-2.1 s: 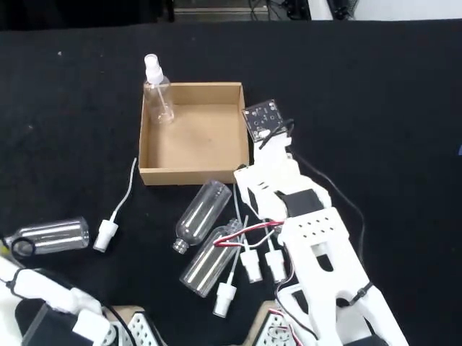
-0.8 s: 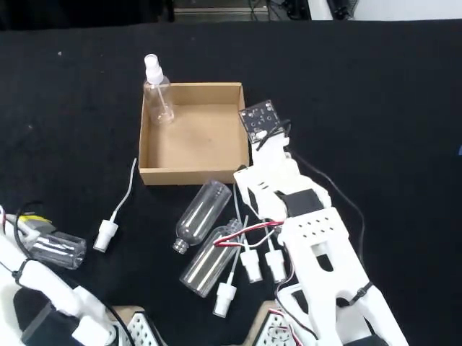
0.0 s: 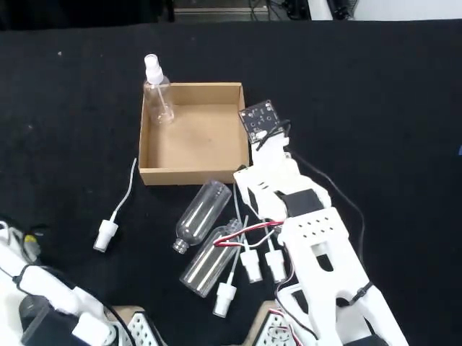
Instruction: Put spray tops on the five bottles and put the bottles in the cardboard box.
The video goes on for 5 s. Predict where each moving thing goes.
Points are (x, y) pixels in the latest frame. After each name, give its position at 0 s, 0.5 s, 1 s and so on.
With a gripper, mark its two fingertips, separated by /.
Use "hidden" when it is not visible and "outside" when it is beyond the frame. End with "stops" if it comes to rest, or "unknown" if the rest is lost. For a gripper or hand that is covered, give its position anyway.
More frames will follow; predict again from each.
left gripper: (16, 273)/(40, 255) (9, 285)/(38, 266) (4, 289)/(35, 271) outside outside outside outside outside outside (0, 278)/(17, 262) outside
right gripper: (250, 177)/(268, 170) (250, 177)/(268, 171) (250, 177)/(268, 171) (250, 177)/(268, 171) (250, 177)/(268, 171) (250, 177)/(268, 171) (250, 177)/(268, 171) (250, 177)/(268, 171) (250, 177)/(268, 171) (232, 188)/(248, 178) (172, 220)/(178, 202)

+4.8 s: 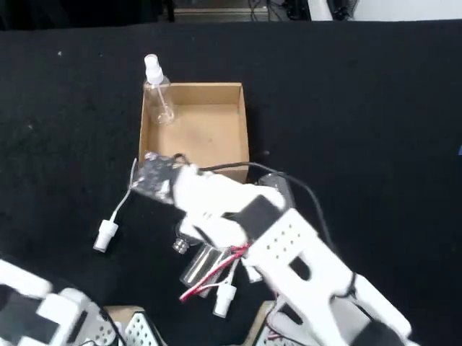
white spray top with tube: (114, 214) (114, 214) (114, 216) (114, 220) (106, 213) (90, 203) (84, 199) (83, 199) (83, 200) (79, 197) (63, 174)
right gripper: (190, 213)/(199, 197) (135, 235)/(135, 214) (106, 246)/(99, 224) (104, 245)/(95, 226) (91, 238)/(83, 216) (76, 228)/(66, 209) (72, 226)/(60, 208) (71, 226)/(58, 210) (67, 225)/(56, 208) (58, 212)/(52, 194) (35, 170)/(41, 152)

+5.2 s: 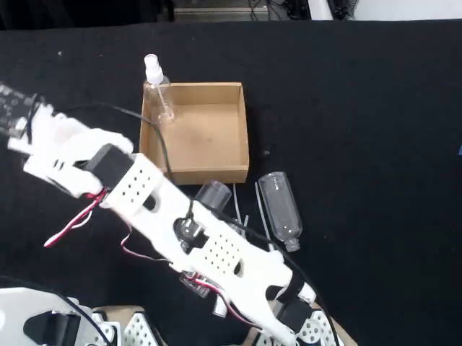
clear plastic bottle: hidden hidden (6, 226) (45, 192) (71, 156) (105, 146) (115, 156) (117, 150) (120, 144) (136, 145) (152, 145)
white spray top with tube: (58, 166) (73, 135) (182, 58) (230, 65) (240, 81) (206, 62) (203, 58) (203, 58) (203, 58) (195, 61) (188, 64)
left gripper: outside outside (0, 206)/(9, 187) (20, 167)/(58, 156) (51, 142)/(96, 134) (86, 129)/(130, 128) (97, 141)/(137, 140) (100, 134)/(139, 133) (102, 127)/(142, 127) (120, 127)/(160, 130) (138, 127)/(178, 134)
right gripper: (27, 156)/(37, 138) (43, 134)/(63, 110) (157, 61)/(187, 35) (199, 42)/(232, 30) (210, 61)/(242, 53) (180, 45)/(212, 37) (177, 40)/(208, 30) (177, 40)/(208, 30) (177, 40)/(208, 30) (170, 47)/(201, 36) (163, 54)/(195, 41)

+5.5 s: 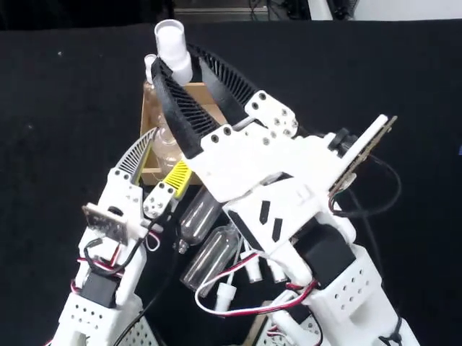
white spray top with tube: (180, 67) (179, 68) (173, 68) (154, 69) (157, 89) (168, 121) (172, 131) (176, 133) (167, 130) (166, 138) (166, 138)
right gripper: (156, 61)/(188, 46) (159, 62)/(192, 46) (155, 61)/(189, 45) (133, 60)/(163, 46) (138, 84)/(166, 69) (154, 115)/(176, 98) (161, 120)/(182, 106) (170, 124)/(188, 109) (153, 123)/(171, 106) (176, 111)/(203, 88) (301, 97)/(318, 96)

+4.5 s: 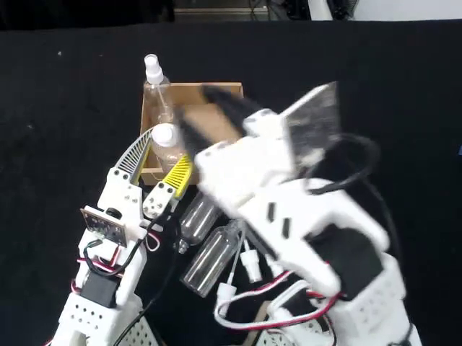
clear plastic bottle: (169, 149) (170, 149) (170, 149) (170, 149) (169, 153) (136, 146) (83, 128) (84, 109) (117, 109) (147, 120) (153, 120)
white spray top with tube: (166, 138) (166, 138) (166, 138) (166, 138) (167, 140) (132, 134) (73, 121) (69, 88) (95, 85) (135, 96) (145, 96)
left gripper: (154, 128)/(197, 136) (154, 128)/(197, 136) (154, 128)/(197, 136) (154, 128)/(197, 136) (154, 133)/(195, 143) (116, 129)/(159, 132) (52, 116)/(100, 107) (55, 92)/(96, 82) (87, 91)/(123, 81) (125, 99)/(162, 95) (135, 98)/(170, 96)
right gripper: (176, 111)/(203, 88) (301, 97)/(318, 96) (303, 137)/(318, 137) (301, 145)/(315, 144) stops

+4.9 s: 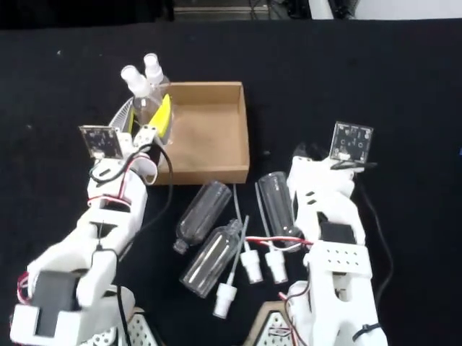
clear plastic bottle: (152, 118) (158, 125) (162, 128) (163, 125) (160, 124) (154, 124) (154, 121) (154, 125) (156, 127) stops
white spray top with tube: (142, 94) (154, 104) (156, 107) (157, 103) (154, 101) (147, 102) (147, 100) (148, 104) (149, 107) (151, 109) (152, 111)
left gripper: (133, 97)/(168, 94) (143, 102)/(177, 103) (145, 108)/(178, 107) (147, 105)/(179, 103) (144, 104)/(176, 102) (138, 105)/(170, 103) (138, 101)/(169, 99) (137, 103)/(169, 101) (133, 101)/(170, 99) (130, 98)/(172, 97) (128, 97)/(173, 95)

